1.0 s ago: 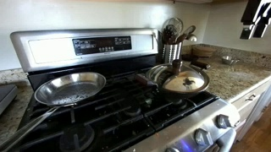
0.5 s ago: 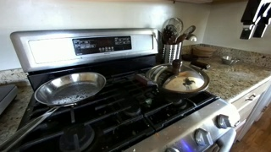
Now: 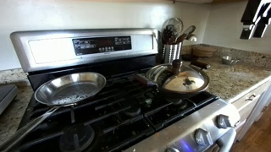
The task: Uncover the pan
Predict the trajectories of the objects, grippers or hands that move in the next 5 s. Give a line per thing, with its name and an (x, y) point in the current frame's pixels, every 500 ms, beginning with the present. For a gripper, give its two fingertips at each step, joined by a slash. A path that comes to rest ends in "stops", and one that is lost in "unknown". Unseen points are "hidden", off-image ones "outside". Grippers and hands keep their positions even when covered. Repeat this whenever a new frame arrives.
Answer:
shiny metal lid with wooden knob: (178, 78) (178, 78) (178, 78) (178, 78) (178, 78) (178, 78) (178, 78) (178, 78) (178, 78) (178, 77) (180, 69)
black robot gripper: (244, 38)/(257, 37) (238, 38)/(251, 37) (216, 45)/(227, 42) (203, 50)/(214, 47) (197, 54)/(208, 50) (186, 59)/(196, 54) (181, 64)/(189, 60) (176, 69)/(182, 66) (175, 70)/(179, 68) (175, 70)/(179, 69) (178, 62)/(181, 61)

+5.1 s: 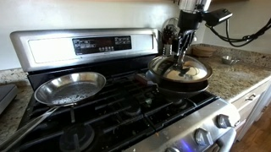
shiny metal lid with wooden knob: (180, 68) (197, 52) (208, 47) (210, 50) (210, 52) (210, 57) (210, 65) (208, 71) (209, 73) (210, 75) (212, 77)
black robot gripper: (178, 61)/(182, 60) (193, 47)/(197, 46) (204, 44)/(209, 43) (206, 46)/(211, 46) (206, 49)/(212, 49) (207, 55)/(212, 55) (207, 62)/(213, 62) (204, 69)/(210, 69) (205, 70)/(211, 70) (206, 71)/(213, 72) (206, 72)/(214, 73)

